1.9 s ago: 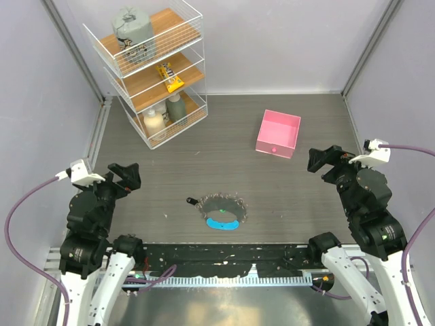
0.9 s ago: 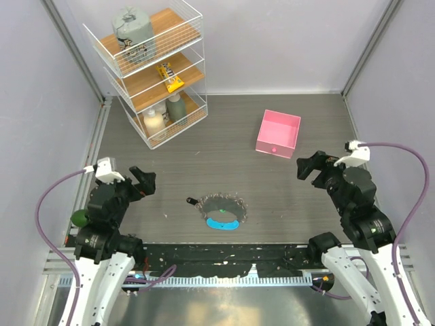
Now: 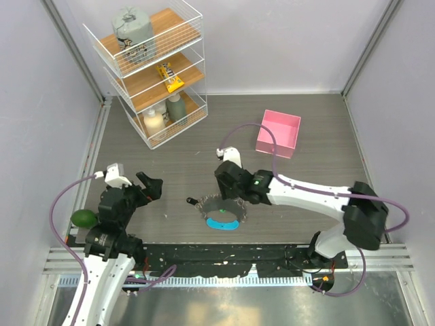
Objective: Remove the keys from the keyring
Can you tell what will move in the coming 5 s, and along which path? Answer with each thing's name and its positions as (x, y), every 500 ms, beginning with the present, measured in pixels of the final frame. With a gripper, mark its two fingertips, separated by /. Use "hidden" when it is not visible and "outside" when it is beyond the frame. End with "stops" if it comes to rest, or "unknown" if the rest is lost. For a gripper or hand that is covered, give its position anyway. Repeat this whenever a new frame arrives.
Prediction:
metal keyring holder with blue handle and keys: (222, 211) (222, 211) (226, 210) (235, 200) (232, 184) (230, 180) (228, 177) (227, 177) (227, 175) (226, 178) (229, 183)
robot's left gripper: (140, 186)/(160, 179) (138, 187)/(159, 179) (139, 187)/(159, 179) (153, 183)/(172, 179) (180, 180)/(194, 183) (194, 181)/(205, 191) (203, 185)/(212, 202) (213, 183)/(222, 203) (216, 184)/(219, 189) (208, 189)/(209, 190) (214, 202)/(214, 203)
robot's right gripper: (224, 190)/(235, 186) (210, 192)/(218, 188) (220, 193)/(221, 192) (227, 183)/(228, 182) (230, 168)/(231, 168) (230, 165)/(230, 165) (229, 160)/(230, 160) (228, 159)/(229, 159) (229, 159)/(230, 158) (234, 160)/(235, 160) (233, 165)/(233, 164)

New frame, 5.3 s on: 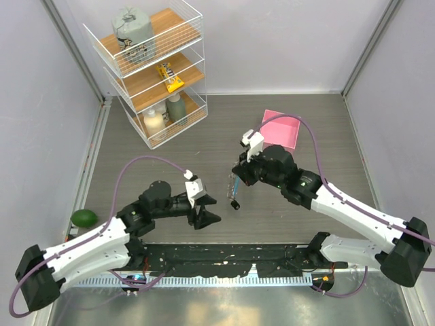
metal keyring holder with blue handle and keys: (234, 186) (230, 193) (224, 197) (224, 199) (224, 199) (222, 200) (222, 202) (219, 206) (214, 207) (215, 206) (220, 205)
robot's left gripper: (216, 202)/(221, 217) (202, 187)/(212, 204) (212, 192)/(218, 211) (220, 192)/(224, 208) (223, 196)/(226, 207) (223, 199)/(223, 200) (216, 197)/(216, 198) stops
robot's right gripper: (234, 170)/(234, 169) (229, 181)/(229, 181) (225, 188)/(225, 188) (222, 189)/(223, 189) (222, 189)/(222, 189) (222, 190)/(222, 189) (222, 193)/(222, 193) (222, 193)/(222, 188) (223, 201)/(225, 187) (224, 197)/(229, 184) (223, 195)/(225, 189)

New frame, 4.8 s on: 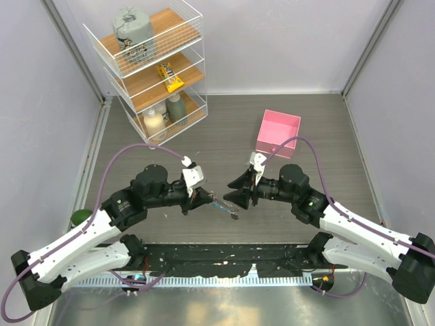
metal keyring holder with blue handle and keys: (220, 205) (220, 205) (218, 209) (218, 214) (221, 218) (219, 216) (218, 216) (217, 213) (217, 182) (217, 170) (218, 172)
robot's left gripper: (212, 198)/(213, 198) (214, 199)/(214, 199) (214, 201)/(214, 201) (214, 203)/(214, 204) (215, 207)/(215, 208) (215, 208)/(215, 209) (215, 208)/(215, 209) (214, 207)/(214, 207) (214, 176)/(214, 176) (218, 148)/(218, 149) (217, 163)/(217, 163)
robot's right gripper: (224, 196)/(228, 185) (222, 196)/(223, 190) (218, 201)/(219, 197) (216, 204)/(217, 201) (216, 207)/(216, 205) (217, 209)/(217, 205) (217, 211)/(217, 204) (216, 209)/(216, 196) (227, 176)/(231, 164) (231, 152)/(234, 142) (225, 156)/(227, 147)

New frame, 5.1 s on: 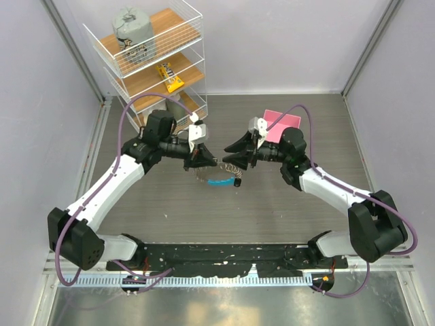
robot's right gripper: (223, 159)/(225, 150) (218, 169)/(219, 161) (218, 170)/(219, 162) (219, 168)/(219, 162) (219, 169)/(219, 163) (219, 168)/(219, 163) (219, 169)/(220, 162) (220, 166)/(220, 161) (219, 164)/(219, 163) (219, 164)/(219, 163) (220, 168)/(221, 164)

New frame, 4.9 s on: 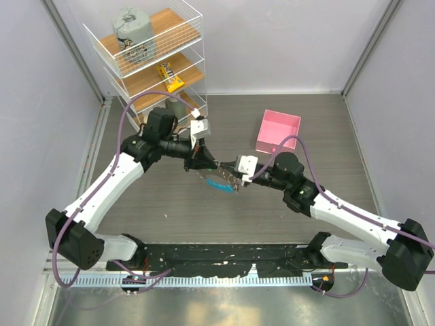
metal keyring holder with blue handle and keys: (219, 179) (219, 174) (218, 176) (221, 177) (225, 181) (227, 183) (221, 182) (216, 181) (222, 187) (222, 180) (224, 184)
robot's right gripper: (220, 165)/(220, 164) (223, 167)/(225, 159) (225, 167)/(226, 160) (226, 164)/(227, 158) (224, 169)/(224, 162) (224, 168)/(224, 165) (224, 168)/(224, 168) (219, 168)/(219, 168) (218, 174)/(219, 163) (220, 167)/(221, 161) (220, 171)/(220, 165)

